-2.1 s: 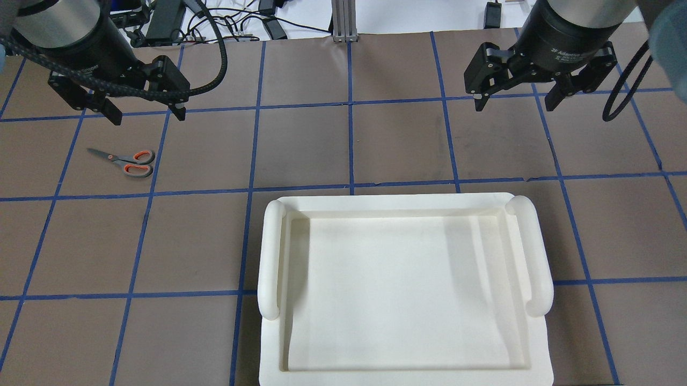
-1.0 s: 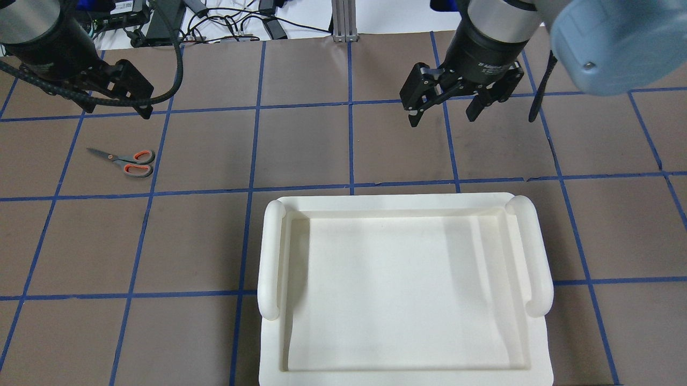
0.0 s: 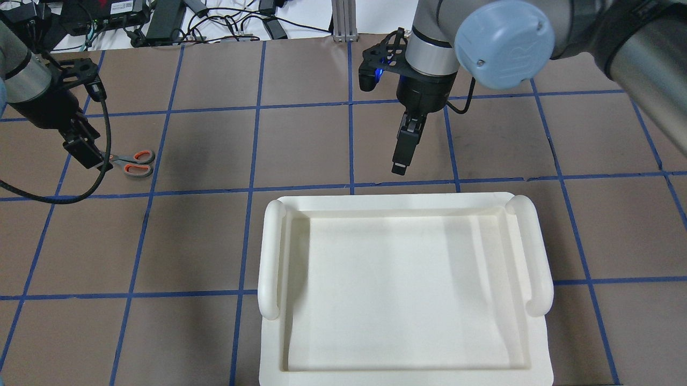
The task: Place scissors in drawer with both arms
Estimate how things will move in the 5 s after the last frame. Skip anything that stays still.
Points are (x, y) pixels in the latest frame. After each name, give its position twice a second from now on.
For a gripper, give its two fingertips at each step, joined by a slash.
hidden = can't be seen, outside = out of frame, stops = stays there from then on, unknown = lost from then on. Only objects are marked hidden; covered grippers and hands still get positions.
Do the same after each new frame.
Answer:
wooden drawer with white handle: hidden hidden hidden hidden hidden hidden hidden hidden (382, 237) (380, 230) (378, 219)
cabinet with white tray top: (405, 291) (405, 291) (405, 291) (405, 291) (405, 291) (405, 291) (401, 279) (397, 268) (396, 263) stops
robot's left gripper: (96, 140)/(108, 168) (99, 148)/(96, 179) (112, 150)/(102, 182) (114, 144)/(101, 176) (120, 141)/(104, 170) (124, 143)/(108, 171) (127, 143)/(113, 170) (129, 147)/(117, 170) (129, 152)/(120, 168) (126, 154)/(120, 164) (123, 152)/(118, 162)
robot's right gripper: (398, 172)/(408, 140) (389, 196)/(384, 167) (389, 206)/(382, 179) (390, 214)/(383, 188) (390, 217)/(383, 191) (388, 213)/(383, 192) (384, 202)/(379, 183) (378, 186)/(374, 168) (376, 173)/(372, 156) (373, 164)/(369, 147) (372, 156)/(368, 139)

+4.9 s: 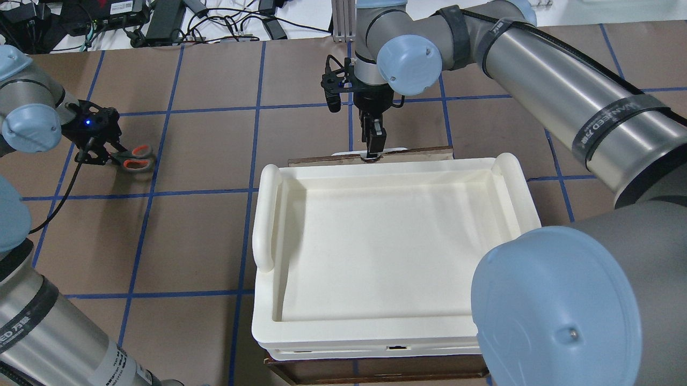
orange-handled scissors: (123, 157) (121, 154) (113, 149) (109, 146) (121, 139) (134, 132) (151, 126) (195, 122) (252, 129) (305, 145) (341, 158)
wooden drawer with white handle: (378, 221) (379, 213) (380, 199) stops
cabinet with white tray top: (395, 257) (399, 264) (405, 286) stops
robot's left gripper: (124, 152)/(119, 163) (119, 148)/(114, 159) (114, 145)/(108, 156) (110, 143)/(104, 154) (106, 139)/(99, 151) (112, 134)/(106, 146) (146, 123)/(140, 136) (194, 118)/(190, 131) (248, 127)/(244, 141) (307, 143)/(303, 158) (339, 154)/(337, 169)
robot's right gripper: (372, 157)/(367, 141) (374, 146)/(369, 130) (375, 137)/(370, 120) (374, 133)/(369, 113) (376, 124)/(370, 92) (387, 101)/(385, 63) (411, 127)/(431, 84) (432, 152)/(485, 124) (469, 124)/(531, 113) (476, 117)/(540, 113) (477, 118)/(540, 115)

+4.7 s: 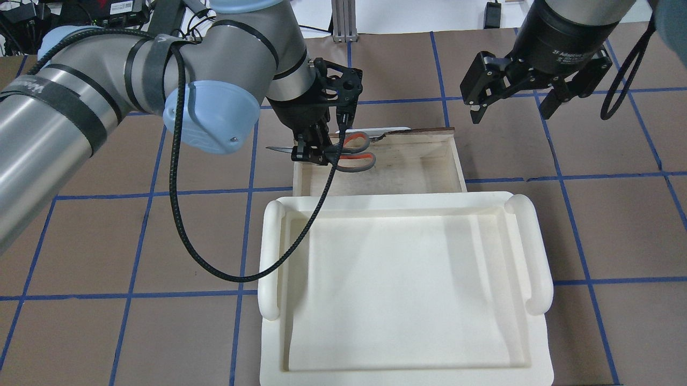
orange-handled scissors: (331, 152) (352, 164) (372, 175) (374, 177) (377, 185) (376, 189) stops
robot's left gripper: (327, 148)/(324, 163) (350, 158)/(349, 173) (367, 171)/(366, 186) (370, 177)/(370, 191) (373, 183)/(373, 197) (373, 188)/(374, 203) (366, 167)/(368, 207) (322, 134)/(329, 175) (256, 109)/(271, 146) (215, 101)/(248, 126) (182, 107)/(229, 121)

